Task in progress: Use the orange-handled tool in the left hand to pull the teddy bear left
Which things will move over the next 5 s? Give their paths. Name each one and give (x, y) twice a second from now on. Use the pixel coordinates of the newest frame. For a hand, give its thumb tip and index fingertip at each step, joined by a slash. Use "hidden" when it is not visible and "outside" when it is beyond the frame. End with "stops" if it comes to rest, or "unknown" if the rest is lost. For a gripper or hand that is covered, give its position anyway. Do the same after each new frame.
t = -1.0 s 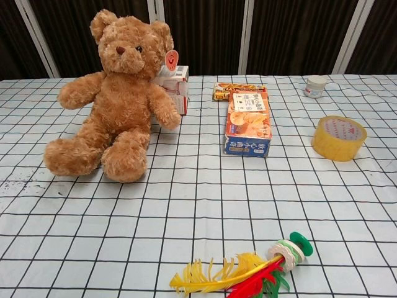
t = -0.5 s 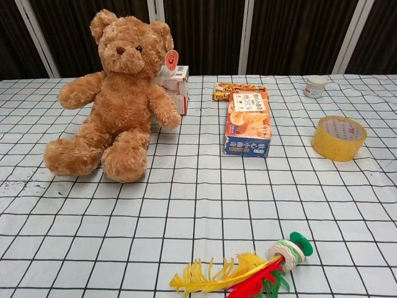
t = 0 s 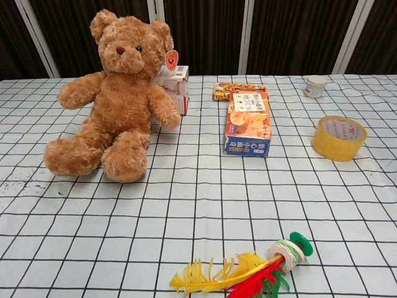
robot hand with orange thumb: outside outside outside outside (33, 86)/(33, 98) (63, 84)/(60, 95) (77, 88)/(70, 98) (84, 84)/(77, 94) (90, 88)/(82, 97) (86, 88)/(79, 97) (77, 83)/(73, 92)

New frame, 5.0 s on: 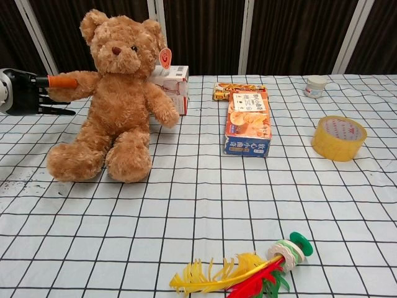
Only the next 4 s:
brown teddy bear: (114, 100) (107, 102) (106, 102) (108, 101) (106, 102) (107, 102) (109, 101) (103, 102) (103, 102)
robot hand with orange thumb: (77, 83)/(73, 92) (69, 92)/(64, 101) (69, 92)/(63, 100) (72, 88)/(66, 97) (70, 92)/(64, 100) (71, 91)/(64, 99) (76, 92)/(67, 99) (70, 84)/(55, 97) outside

